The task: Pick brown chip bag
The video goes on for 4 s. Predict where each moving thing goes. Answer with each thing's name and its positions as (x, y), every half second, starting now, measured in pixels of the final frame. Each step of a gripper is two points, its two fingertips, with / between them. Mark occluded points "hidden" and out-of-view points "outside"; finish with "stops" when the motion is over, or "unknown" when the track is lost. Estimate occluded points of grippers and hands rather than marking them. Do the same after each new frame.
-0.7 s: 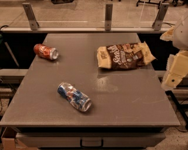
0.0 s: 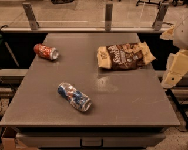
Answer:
brown chip bag: (125, 56) (125, 56) (125, 56) (125, 56) (124, 57) (123, 58) (122, 58) (120, 58) (116, 58)
robot gripper: (165, 86)/(160, 37) (158, 80)/(156, 37) (152, 73)/(151, 37) (144, 69)/(146, 38) (137, 70)/(138, 44) (136, 68)/(135, 50) (136, 66)/(135, 53) (135, 62)/(135, 53) (133, 54)/(133, 46)

